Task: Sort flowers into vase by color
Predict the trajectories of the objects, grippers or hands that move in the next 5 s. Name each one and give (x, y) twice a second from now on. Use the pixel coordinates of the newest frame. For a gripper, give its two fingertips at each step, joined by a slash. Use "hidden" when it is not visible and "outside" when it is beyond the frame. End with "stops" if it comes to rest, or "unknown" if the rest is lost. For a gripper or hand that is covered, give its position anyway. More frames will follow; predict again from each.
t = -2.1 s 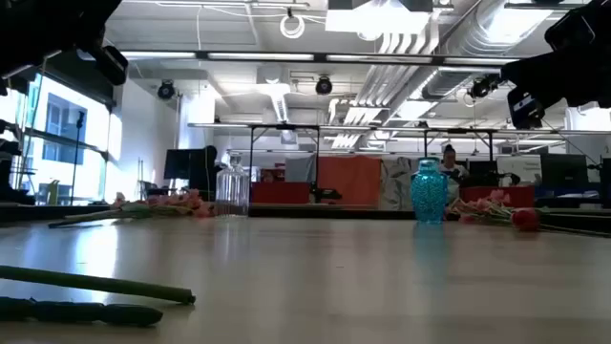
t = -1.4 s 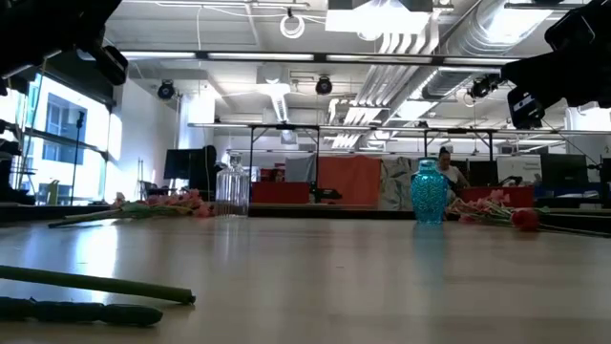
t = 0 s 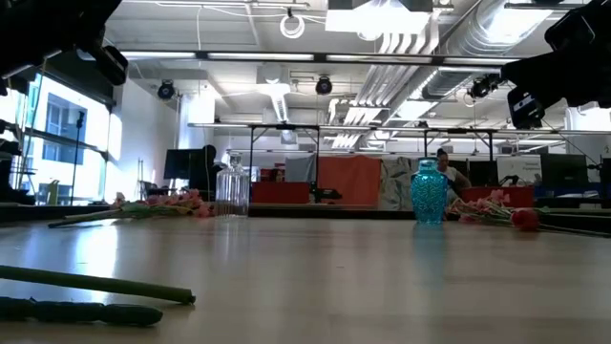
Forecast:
red tulip: (120, 211) (120, 211) (120, 211) (120, 211) (120, 211) (120, 211) (120, 211) (122, 203) (142, 147) (198, 52) (224, 61)
robot's left gripper: outside (142, 5)/(142, 5) (160, 26)/(160, 26) (203, 101)/(204, 101) (123, 176)/(139, 177) (115, 187)/(134, 189) (112, 208)/(131, 212) (119, 218)/(127, 219) (126, 156)/(127, 156) (214, 22)/(214, 22) (246, 38)/(246, 38)

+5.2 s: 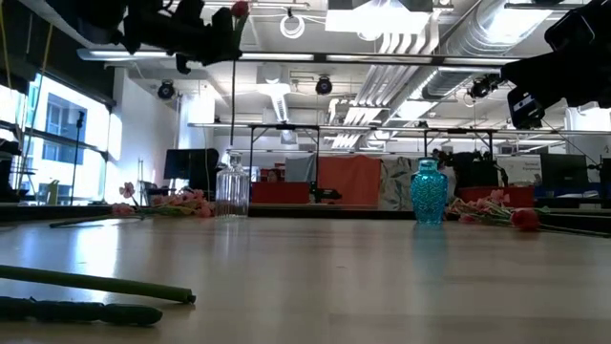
red tulip: (235, 65) (235, 68) (235, 72) (236, 102) (230, 118) stops
robot's left gripper: (241, 54)/(241, 54) (238, 64)/(238, 64) (241, 62)/(241, 62) (245, 73)/(249, 69) (230, 92)/(239, 84) (200, 98)/(210, 87) (179, 93)/(184, 71) (78, 70)/(57, 20) outside outside outside

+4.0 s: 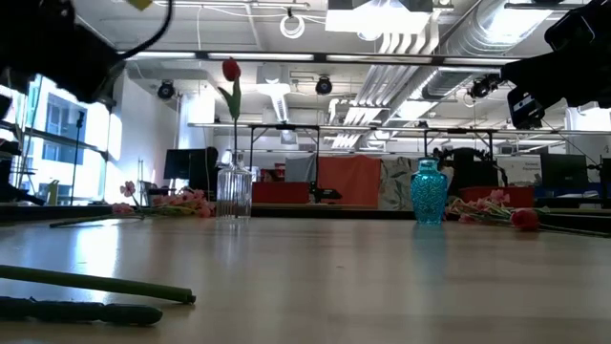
dark green wrapped flower stem: (80, 312) (80, 312) (80, 312) (80, 312) (80, 312) (80, 312) (80, 311) (84, 303) (94, 288) stops

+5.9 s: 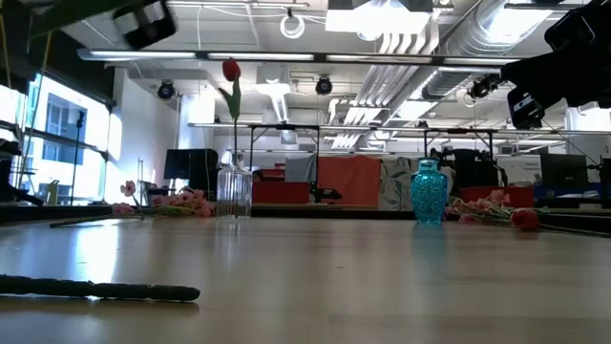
red tulip: (76, 10) hidden hidden hidden hidden hidden hidden (319, 4) (316, 7) (328, 12) (343, 32)
robot's right gripper: (503, 71)/(503, 71) (503, 71)/(503, 71) outside outside outside outside outside outside outside outside (348, 21)/(348, 21)

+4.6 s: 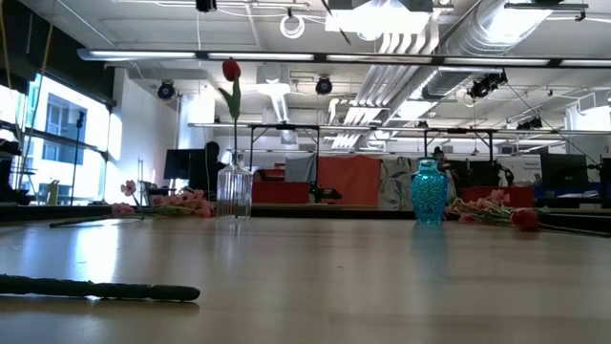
red tulip: (331, 13) (346, 37) (300, 36) (258, 39) (252, 56) (251, 70) (250, 84) (249, 98) (248, 109) stops
robot's right gripper: outside (345, 24)/(345, 24) (306, 7)/(306, 7) (255, 33)/(255, 33) (253, 57)/(253, 57) (252, 65)/(252, 65) (249, 83)/(249, 83) (236, 76)/(245, 85) (234, 75)/(253, 88) (281, 66)/(290, 75) (365, 106)/(367, 118)

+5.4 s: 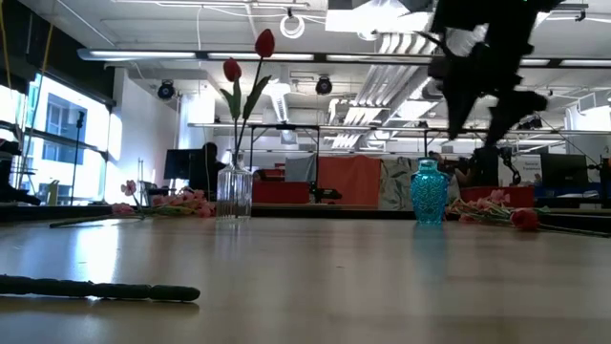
red rose: (546, 223) (546, 223) (546, 223) (546, 223) (543, 211) (538, 193) (524, 165) (471, 104) (418, 42) (386, 5) hidden
robot's right gripper: (452, 141)/(485, 152) (517, 188)/(566, 190) (514, 202)/(556, 202) (525, 205)/(545, 205) (520, 219)/(540, 219) (531, 217)/(533, 217) (510, 149)/(510, 149) (423, 18)/(423, 18) outside outside outside

